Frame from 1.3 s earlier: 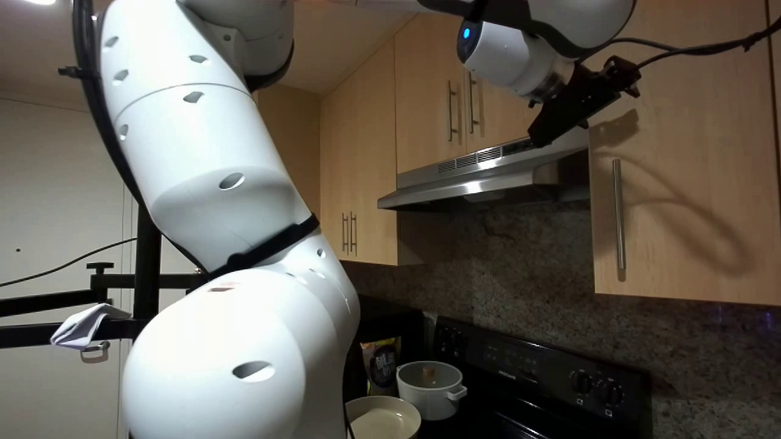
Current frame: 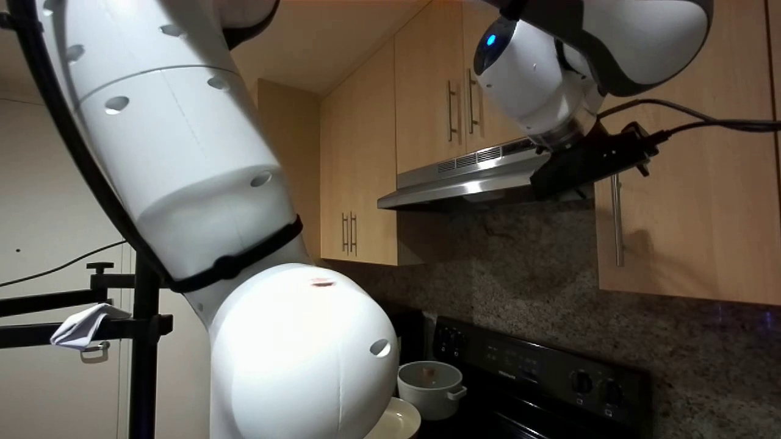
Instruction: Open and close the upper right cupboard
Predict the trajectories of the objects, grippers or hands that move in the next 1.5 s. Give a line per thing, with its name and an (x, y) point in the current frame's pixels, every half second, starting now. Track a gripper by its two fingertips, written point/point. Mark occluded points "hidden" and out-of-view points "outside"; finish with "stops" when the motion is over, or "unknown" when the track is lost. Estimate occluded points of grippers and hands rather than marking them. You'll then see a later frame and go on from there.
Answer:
gripper: (644, 175)/(588, 195) (651, 273)/(587, 285) (668, 278)/(599, 290) (667, 274)/(599, 287)

